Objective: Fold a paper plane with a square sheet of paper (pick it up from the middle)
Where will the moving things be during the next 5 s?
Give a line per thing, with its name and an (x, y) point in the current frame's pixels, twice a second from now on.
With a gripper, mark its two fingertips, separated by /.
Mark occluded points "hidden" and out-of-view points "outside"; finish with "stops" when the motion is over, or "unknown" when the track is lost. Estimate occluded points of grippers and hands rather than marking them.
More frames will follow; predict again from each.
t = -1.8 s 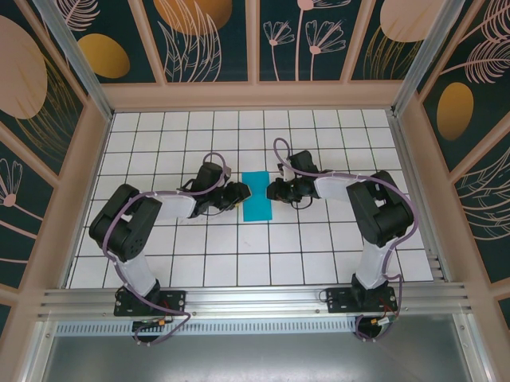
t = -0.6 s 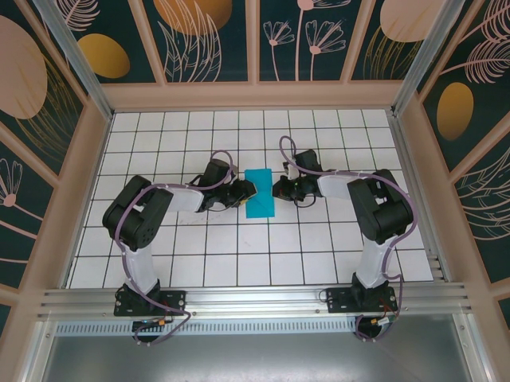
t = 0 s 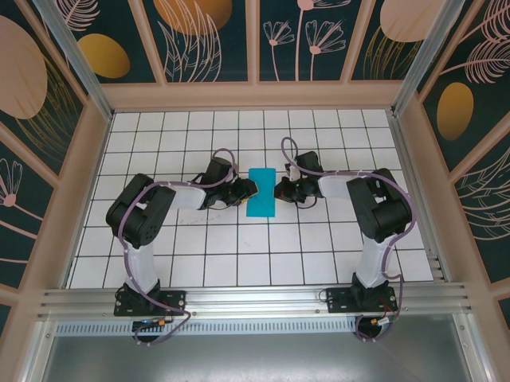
turquoise folded paper: (261, 193) (257, 189) (252, 186) (240, 181) (215, 174) (221, 176) (236, 183) (245, 190) (245, 191) (247, 196) (252, 201)
robot's left gripper: (251, 196)/(257, 191) (254, 192)/(258, 189) (255, 190)/(255, 190) (231, 162)/(231, 162) (217, 166)/(218, 166) (240, 183)/(241, 183) (249, 191)/(260, 193) (240, 169)/(256, 166) (190, 194)/(207, 184) (187, 195)/(207, 183) (209, 190)/(224, 180)
robot's right gripper: (274, 195)/(275, 195) (274, 195)/(275, 195) (273, 186)/(282, 190) (284, 173)/(301, 180) (308, 168)/(327, 181) (317, 169)/(335, 183) (318, 171)/(336, 185) (295, 164)/(309, 173) (230, 178)/(238, 180) (227, 191)/(235, 190) (242, 189)/(254, 191)

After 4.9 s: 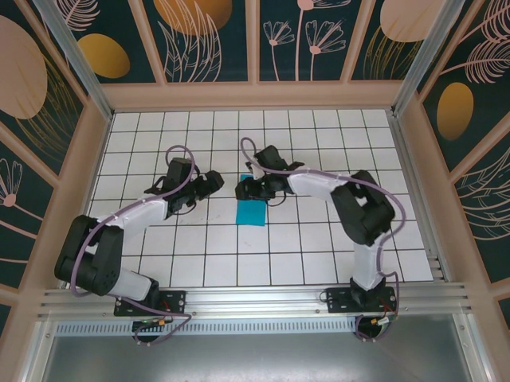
robot's left gripper: (201, 193)/(219, 181) (239, 181)/(251, 174) (244, 185)/(254, 178) (237, 187)/(248, 180) (237, 187)/(248, 180) (237, 187)/(248, 180) (238, 187)/(248, 180) (237, 188)/(247, 181) (233, 186)/(238, 183) stops
robot's right gripper: (238, 196)/(248, 197) (266, 195)/(280, 202) (266, 194)/(279, 202) (259, 207)/(271, 215) (255, 210)/(266, 217) (255, 212)/(262, 216) (255, 208)/(255, 208) (249, 204)/(249, 204) stops

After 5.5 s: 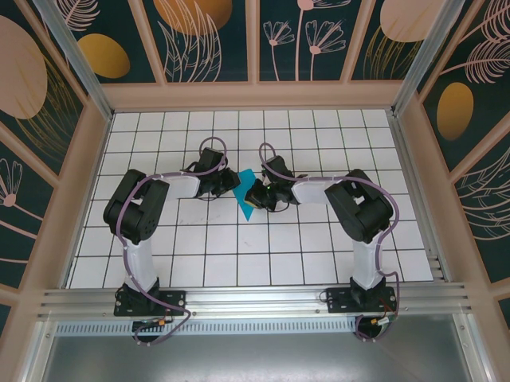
robot's left gripper: (234, 185)/(238, 182) (234, 185)/(238, 183) (234, 185)/(238, 183) (234, 185)/(238, 183) (232, 184)/(236, 182) (227, 179)/(230, 176) (240, 192)/(241, 192) (241, 197)/(241, 196) stops
robot's right gripper: (246, 201)/(247, 201) (247, 201)/(247, 202) (247, 201)/(247, 202) (245, 201)/(247, 202) (241, 198)/(247, 202) (242, 198)/(247, 201) (248, 200)/(248, 201) (248, 201)/(248, 201) (250, 204)/(250, 204) (249, 212)/(249, 212) (251, 215)/(251, 215)

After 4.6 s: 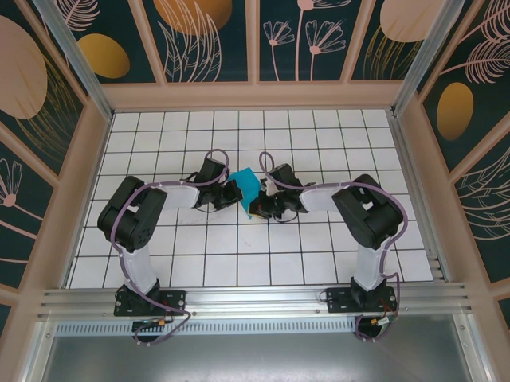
robot's left gripper: (240, 198)/(241, 198) (240, 198)/(241, 198) (240, 198)/(240, 198) (240, 198)/(241, 198) (240, 197)/(241, 197) (235, 195)/(236, 195) (244, 211)/(244, 210) (241, 216)/(242, 216) stops
robot's right gripper: (249, 213)/(249, 213) (251, 216)/(251, 216) (253, 214)/(253, 214) (253, 196)/(253, 196) (252, 198)/(253, 198) (249, 205)/(249, 205) (248, 204)/(248, 205) (250, 204)/(250, 205) (250, 208)/(250, 208) (251, 204)/(251, 204) (265, 186)/(265, 186)

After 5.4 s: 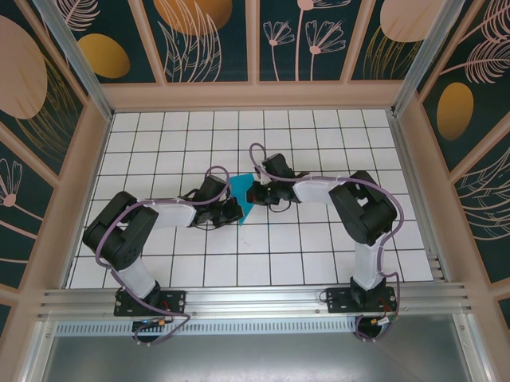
robot's left gripper: (240, 216)/(241, 216) (239, 215)/(240, 215) (239, 215)/(240, 215) (239, 213)/(240, 213) (246, 208)/(247, 207) (245, 213)/(245, 213) (244, 217)/(245, 217) (243, 223)/(244, 223) (239, 228)/(239, 228) (246, 206)/(246, 205) (243, 203)/(244, 203)
robot's right gripper: (248, 199)/(248, 199) (255, 194)/(255, 194) (252, 197)/(252, 197) (251, 200)/(251, 200) (251, 200)/(251, 200) (251, 200)/(251, 200) (251, 201)/(251, 201) (251, 201)/(251, 201) (253, 201)/(254, 202) (260, 202)/(261, 202) (271, 194)/(276, 198)

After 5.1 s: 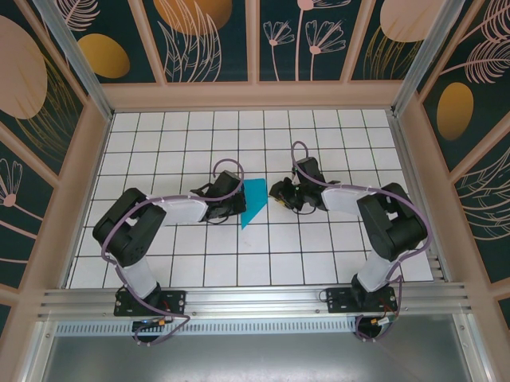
turquoise folded paper: (253, 200) (253, 200) (253, 200) (257, 192) (259, 189) (258, 189) (258, 190) stops
robot's left gripper: (241, 205)/(242, 205) (240, 205)/(241, 205) (240, 205)/(241, 205) (238, 202)/(242, 201) (228, 187)/(241, 185) (233, 194)/(246, 197) (238, 194)/(249, 202) (244, 197)/(251, 203) stops
robot's right gripper: (271, 194)/(276, 198) (262, 198)/(268, 202) (258, 205)/(261, 207) (261, 201)/(261, 201) (265, 190)/(265, 190) (261, 193)/(262, 193) (261, 195)/(261, 195) (259, 196)/(259, 196) stops

